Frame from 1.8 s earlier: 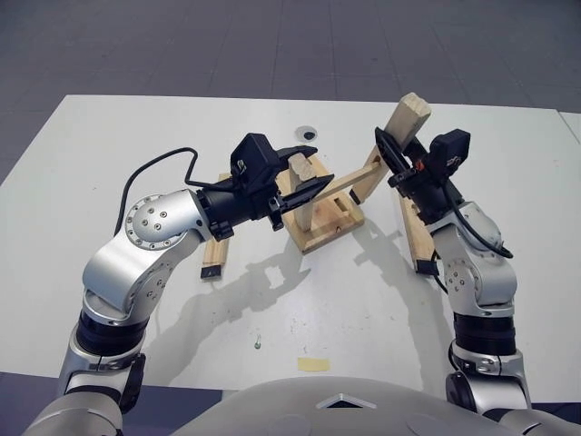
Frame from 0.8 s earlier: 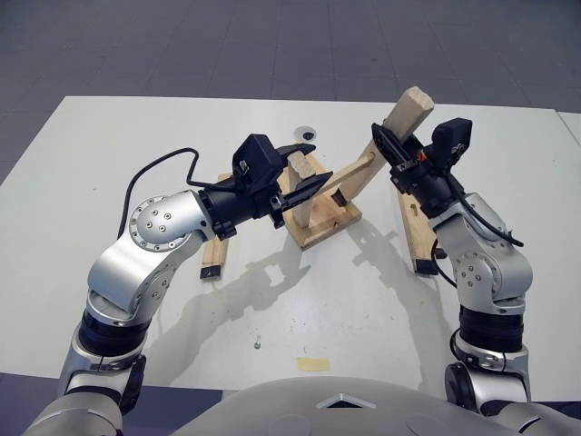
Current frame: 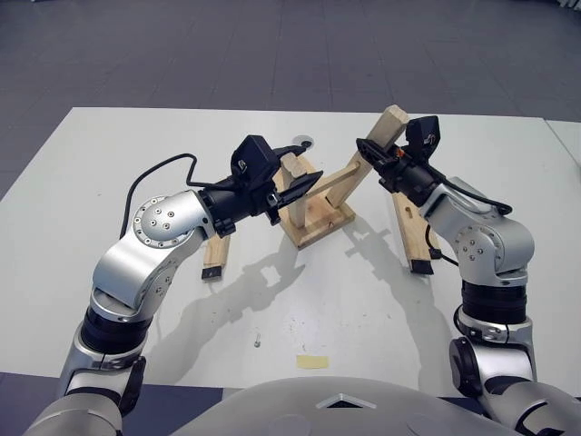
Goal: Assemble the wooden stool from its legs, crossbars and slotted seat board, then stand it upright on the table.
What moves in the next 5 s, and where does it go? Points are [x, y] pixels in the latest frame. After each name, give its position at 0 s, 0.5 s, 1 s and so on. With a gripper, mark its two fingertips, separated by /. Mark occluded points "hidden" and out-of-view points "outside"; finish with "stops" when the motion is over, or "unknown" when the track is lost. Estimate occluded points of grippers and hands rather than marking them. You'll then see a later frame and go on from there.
slotted wooden seat board: [308, 200] [301, 189] [298, 188] [296, 187] [294, 186] [289, 186] [291, 186] [293, 187] [304, 192] [314, 196] [325, 201]
wooden leg 1: [295, 191] [291, 186] [289, 184] [286, 182] [284, 179] [271, 177] [276, 177] [288, 175] [332, 163] [376, 151] [419, 139]
wooden leg 2: [366, 158] [365, 147] [364, 146] [362, 145] [361, 145] [351, 146] [355, 146] [360, 143] [357, 130] [354, 117] [351, 104]
short wooden crossbar 1: [330, 182] [327, 175] [325, 173] [324, 171] [323, 169] [311, 171] [316, 169] [324, 166] [342, 155] [359, 143] [377, 132]
left gripper: [307, 148]/[323, 172] [283, 146]/[313, 181] [268, 126]/[310, 173] [269, 92]/[317, 143] [267, 84]/[318, 131] [267, 87]/[318, 131] [233, 57]/[290, 86] [197, 24]/[260, 35] [203, 38]/[264, 49] [209, 53]/[268, 64] [214, 67]/[271, 79]
right gripper: [357, 140]/[384, 139] [346, 128]/[373, 127] [369, 50]/[407, 56] [395, 12]/[434, 28] outside [343, 2]/[382, 25] [373, 31]/[411, 40] [363, 107]/[408, 100] [356, 126]/[391, 119] [348, 145]/[375, 137] [340, 164]/[359, 156]

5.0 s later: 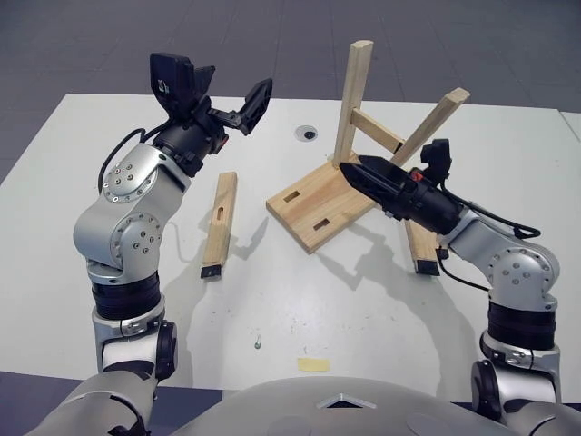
slotted wooden seat board: [325, 201] [313, 200] [301, 200] [289, 199] [281, 199] stops
wooden leg 1: [419, 139] [396, 132] [372, 125] [348, 119] [332, 115] stops
wooden leg 2: [351, 104] [325, 103] [298, 103] [272, 104] [256, 106] stops
short wooden crossbar 1: [377, 132] [354, 127] [331, 123] [309, 120] [294, 119] stops
wooden leg 4: [417, 221] [417, 221] [417, 221] [417, 221] hidden [418, 221] [416, 221] [408, 221] [403, 221] stops
short wooden crossbar 2: [436, 227] hidden hidden hidden hidden [438, 227] [435, 229] [429, 233] [430, 234] [432, 232] [427, 202]
left gripper: [214, 67]/[271, 79] [215, 72]/[271, 84] [215, 76]/[270, 89] [207, 91]/[265, 102] [183, 116]/[249, 123] [160, 131]/[231, 139] [165, 134]/[234, 146] [167, 137]/[236, 150] [169, 137]/[238, 152] [171, 136]/[240, 150] [184, 119]/[248, 131]
right gripper: [340, 164]/[359, 156] [335, 146]/[362, 139] [330, 127]/[365, 123] [328, 106]/[369, 104] [368, 127]/[414, 126] [449, 202]/[498, 201] [430, 212]/[476, 207] [420, 218]/[464, 215] [416, 225]/[450, 220] [418, 224]/[442, 220] [414, 196]/[433, 191]

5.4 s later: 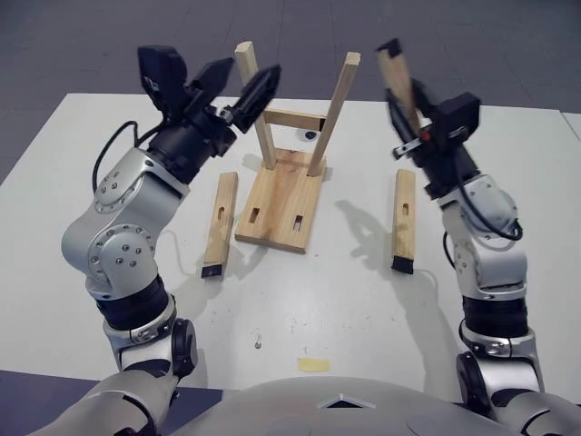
short wooden crossbar 2: [402, 93] [330, 123] [289, 107] [248, 91] [207, 74] [201, 175] [191, 181] [199, 190] [204, 189] stops
left gripper: [232, 59]/[279, 66] [290, 88]/[323, 94] [256, 73]/[285, 77] [222, 58]/[246, 60] [188, 44]/[208, 43] [182, 154]/[199, 153] [172, 162]/[187, 161] [181, 170]/[195, 170] [190, 170]/[203, 170] [191, 173]/[205, 173] [185, 181]/[215, 181]
right gripper: [388, 90]/[413, 80] [313, 127]/[333, 109] [320, 130]/[345, 109] [326, 132]/[357, 110] [332, 134]/[369, 110] [375, 133]/[435, 107] [373, 136]/[433, 111] [370, 139]/[430, 113] [369, 134]/[429, 109] [369, 130]/[430, 104] [369, 130]/[428, 103]

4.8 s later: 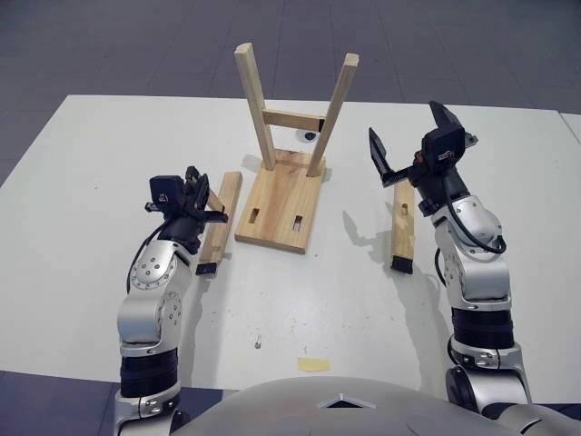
wooden leg 3: [220, 223] [220, 223] [220, 223] [220, 223] [220, 223] [221, 223] [223, 221] [160, 47] [236, 78] [313, 108] [355, 107]
short wooden crossbar 2: [206, 192] [206, 192] [205, 192] [207, 192] [210, 192] [212, 193] [213, 193] [147, 4] [228, 42] [308, 81] [331, 92]
left gripper: [192, 175]/[206, 174] [172, 160]/[216, 160] [157, 116]/[223, 118] [164, 143]/[226, 147] [175, 188]/[228, 195] [187, 233]/[230, 243] [202, 233]/[225, 241] [132, 68]/[172, 80] [202, 95]/[234, 113] [272, 123]/[295, 147] [306, 128]/[327, 154]
right gripper: [369, 128]/[430, 102] [367, 131]/[426, 106] [363, 132]/[421, 106] [361, 137]/[418, 112] [359, 143]/[416, 120] [357, 149]/[413, 127] [357, 148]/[413, 127] [387, 83]/[448, 72] [377, 62]/[420, 62] [368, 42]/[392, 53] [376, 28]/[379, 44]

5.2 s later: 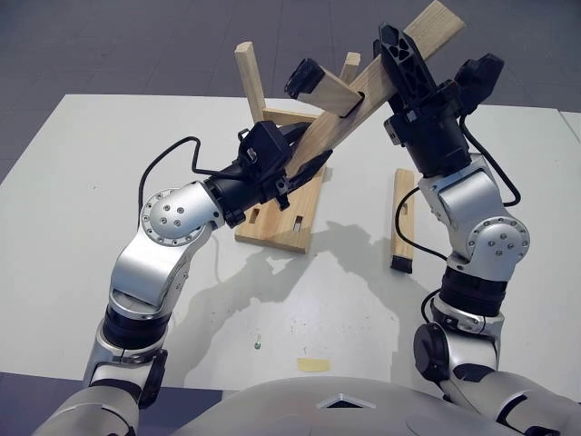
slotted wooden seat board: [281, 200] [281, 200] [286, 200] [306, 200] [307, 200] [306, 202] stops
wooden leg 1: [332, 115] [332, 115] [335, 114] [310, 103] stops
wooden leg 2: [256, 105] [256, 105] [260, 106] [242, 129] [242, 129] [243, 130] [243, 130] [238, 128] stops
short wooden crossbar 1: [294, 119] [294, 119] [297, 120] [279, 125] stops
wooden leg 3: [362, 98] [371, 92] [419, 102] [412, 142] [400, 143] [386, 155] [373, 164] [367, 160] stops
short wooden crossbar 2: [325, 89] [340, 78] [385, 83] [369, 144] [358, 163] [343, 180] [330, 191] [324, 187] stops
left gripper: [310, 124]/[331, 151] [271, 94]/[298, 129] [218, 173]/[251, 208] [278, 184]/[303, 227] [245, 154]/[281, 193] [246, 151]/[283, 190] [245, 146]/[283, 185] [232, 136]/[274, 174] [215, 126]/[262, 160] [198, 116]/[251, 147] [194, 107]/[249, 140]
right gripper: [384, 24]/[378, 41] [395, 34]/[399, 49] [448, 56]/[442, 72] [424, 102]/[428, 111] [399, 104]/[414, 105] [379, 122]/[394, 120] [362, 135]/[377, 129] [355, 134]/[376, 128] [367, 179]/[397, 173] [379, 224]/[417, 219] [392, 227]/[422, 224]

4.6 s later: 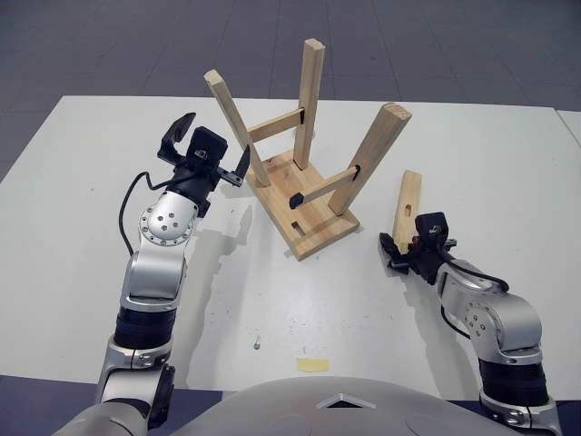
slotted wooden seat board: [301, 202] [302, 202] [302, 202] [302, 202] [302, 202] [302, 202] [286, 199] [209, 189] [198, 186] [259, 204] [292, 221]
wooden leg 1: [308, 104] [308, 104] [309, 104] [309, 104] [309, 104] [309, 104] [290, 102] [200, 93] [173, 92] [248, 106] [312, 120]
wooden leg 2: [238, 128] [239, 128] [239, 128] [239, 128] [239, 128] [239, 128] [220, 127] [129, 122] [107, 127] [180, 136] [236, 136]
short wooden crossbar 1: [276, 125] [277, 125] [277, 125] [277, 125] [277, 125] [277, 125] [258, 123] [168, 114] [142, 116] [215, 128] [275, 137]
wooden leg 3: [367, 160] [368, 160] [369, 160] [369, 160] [369, 160] [369, 160] [347, 157] [246, 142] [232, 130] [311, 158] [357, 196]
wooden leg 4: [406, 221] [405, 211] [434, 114] [369, 15] [282, 56] [271, 44] [182, 5] [79, 39] [166, 94] [264, 136] [282, 134]
short wooden crossbar 2: [324, 187] [326, 187] [326, 187] [326, 187] [326, 187] [326, 187] [304, 184] [204, 170] [197, 161] [271, 187] [302, 218]
left gripper: [194, 114]/[249, 144] [194, 106]/[249, 138] [195, 102]/[252, 126] outside outside outside outside outside [127, 43]/[161, 46] [246, 88]/[280, 99] [271, 85]/[305, 99]
right gripper: [381, 233]/[421, 228] [395, 225]/[422, 223] [417, 138]/[450, 137] [354, 48]/[400, 26] [294, 118]/[329, 84] [302, 111]/[337, 76] [339, 82]/[386, 49] [420, 44]/[491, 30] [351, 112]/[408, 90] [355, 117]/[410, 98] [351, 142]/[400, 118]

